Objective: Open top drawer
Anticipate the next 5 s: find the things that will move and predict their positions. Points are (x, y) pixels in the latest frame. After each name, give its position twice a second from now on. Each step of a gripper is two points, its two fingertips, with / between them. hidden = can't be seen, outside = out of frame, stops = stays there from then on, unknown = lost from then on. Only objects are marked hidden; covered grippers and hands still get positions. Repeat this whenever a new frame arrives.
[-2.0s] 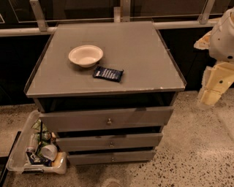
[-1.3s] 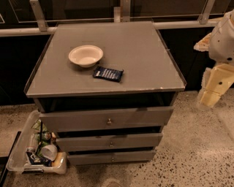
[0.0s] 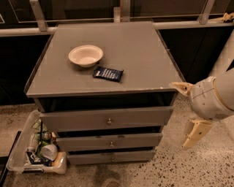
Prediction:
robot gripper: (169, 85)/(184, 148) (164, 87)/(178, 148) (159, 90)/(172, 148) (154, 92)/(166, 148) (151, 94)/(159, 147) (148, 96)/(153, 146) (146, 96)/(150, 145) (147, 94)/(146, 140) (149, 97)/(146, 141) (148, 98)/(144, 140) (146, 95)/(144, 137)

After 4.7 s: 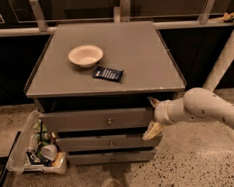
robot gripper: (147, 97)/(144, 139) (145, 94)/(143, 135) (143, 93)/(143, 135) (142, 95)/(143, 137) (140, 96)/(142, 138) (139, 99)/(141, 136) (138, 104)/(139, 128) (137, 108)/(138, 122) (137, 109)/(138, 123) (137, 111)/(138, 123) (137, 111)/(138, 127)

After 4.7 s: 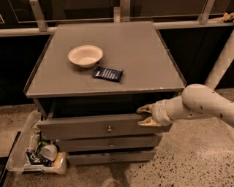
gray top drawer: (106, 117) (106, 117) (106, 117) (106, 118) (106, 120) (105, 121) (105, 121) (105, 121) (105, 122) (105, 123) (105, 125)
robot gripper: (137, 111)/(138, 123) (137, 111)/(138, 128) (138, 111)/(138, 134) (138, 112)/(139, 136) (138, 116)/(139, 133) (138, 118)/(139, 131) (138, 118)/(139, 131) (137, 119)/(139, 139) (138, 121)/(139, 141) (138, 123)/(139, 139) (139, 126)/(139, 140)

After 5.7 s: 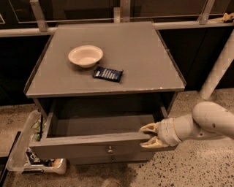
gray top drawer: (105, 127) (105, 127) (105, 127) (105, 127) (104, 129) (104, 131) (104, 133) (104, 134) stops
robot gripper: (139, 130)/(140, 145) (139, 130)/(140, 145) (139, 131)/(140, 145) (142, 124)/(146, 159) (145, 126)/(146, 159) (144, 138)/(146, 154) (145, 141)/(147, 157) (146, 143)/(147, 160) (146, 142)/(147, 159) (147, 141)/(150, 165) (151, 136)/(159, 183)

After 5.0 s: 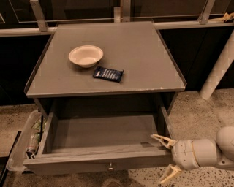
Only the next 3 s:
gray top drawer: (104, 134) (104, 136) (103, 138) (103, 139) (103, 140) stops
robot gripper: (151, 136)/(159, 183) (150, 144)/(153, 171) (150, 151)/(151, 168) (150, 153)/(152, 171) (150, 155)/(152, 172) (150, 156)/(152, 173) (150, 157)/(152, 175)

